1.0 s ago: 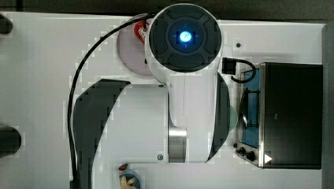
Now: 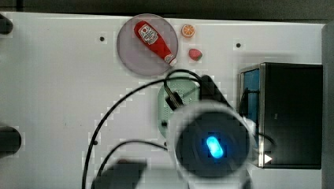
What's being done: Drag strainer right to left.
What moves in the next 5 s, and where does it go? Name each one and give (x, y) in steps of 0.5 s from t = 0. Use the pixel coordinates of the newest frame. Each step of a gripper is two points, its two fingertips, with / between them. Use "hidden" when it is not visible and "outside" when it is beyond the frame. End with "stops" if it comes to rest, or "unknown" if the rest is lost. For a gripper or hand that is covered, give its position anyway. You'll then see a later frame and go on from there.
green oval strainer: (180, 110) (180, 110) (180, 110) (179, 112) (169, 111) (154, 112) (137, 112) (121, 112) (105, 112) (92, 112) (80, 113)
gripper: (197, 138)/(176, 107) (179, 131)/(170, 108) (174, 124)/(170, 102) (166, 129)/(164, 108) (156, 127)/(155, 106) (140, 128)/(137, 107) (125, 128)/(124, 106) (108, 131)/(108, 110) (93, 126)/(93, 105) (79, 123)/(80, 102) (58, 123)/(59, 101)

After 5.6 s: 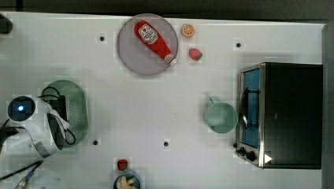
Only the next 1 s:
gripper: (57, 132)/(56, 111) (78, 110)/(67, 85) (205, 98)/(187, 64)

